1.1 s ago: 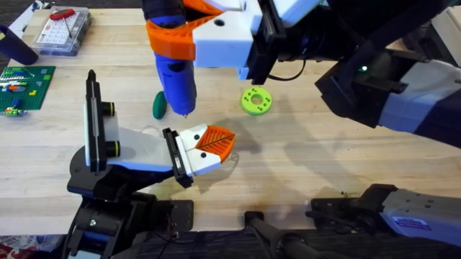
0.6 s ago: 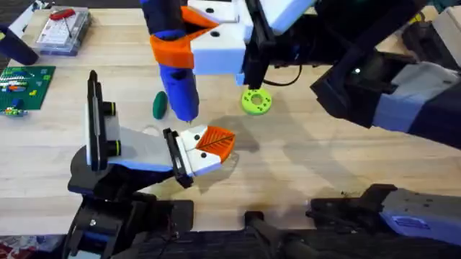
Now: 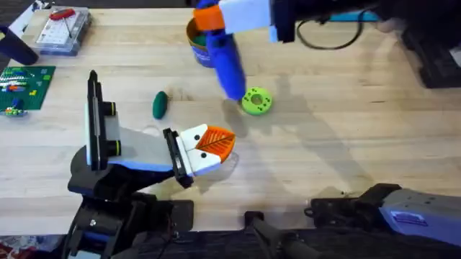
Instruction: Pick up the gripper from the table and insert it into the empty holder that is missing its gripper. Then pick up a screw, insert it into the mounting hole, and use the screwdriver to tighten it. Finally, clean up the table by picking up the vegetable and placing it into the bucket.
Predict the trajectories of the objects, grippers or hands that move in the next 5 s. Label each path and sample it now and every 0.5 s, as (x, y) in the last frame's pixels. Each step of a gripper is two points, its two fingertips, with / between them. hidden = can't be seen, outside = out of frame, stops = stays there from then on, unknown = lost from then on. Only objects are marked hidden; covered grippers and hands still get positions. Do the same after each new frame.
blue electric screwdriver: (222, 49) (297, 20) (307, 54) (310, 72) (310, 67) stops
left gripper: (234, 134)/(235, 137) (234, 134)/(235, 137) (234, 134)/(235, 137) (232, 131)/(237, 141) (223, 113)/(244, 151) (203, 92)/(232, 123) (160, 74)/(198, 89) (125, 70)/(169, 73) (119, 92)/(162, 93) (132, 98)/(164, 99) (142, 105)/(164, 106)
right gripper: (194, 14)/(209, 3) (269, 3)/(282, 0) (287, 52)/(295, 42) (293, 80)/(298, 61) (294, 70)/(302, 40) (310, 24)/(323, 0) (353, 13)/(387, 0) (353, 36)/(404, 25) (326, 65)/(381, 53) stops

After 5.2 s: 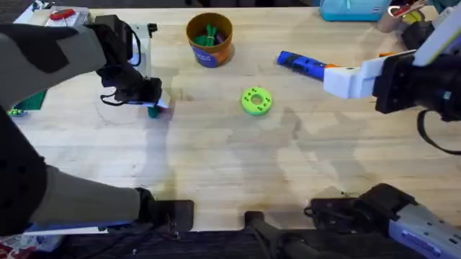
green toy cucumber: (154, 104) (139, 83) (132, 51) (154, 24) (196, 18) (214, 27) (218, 30) stops
left gripper: (145, 107)/(164, 108) (132, 84)/(147, 85) (124, 53)/(141, 54) (145, 26)/(163, 27) (189, 19)/(204, 21) (192, 25)/(221, 29) (174, 15)/(215, 21) (157, 60)/(203, 68) (153, 79)/(199, 87) stops

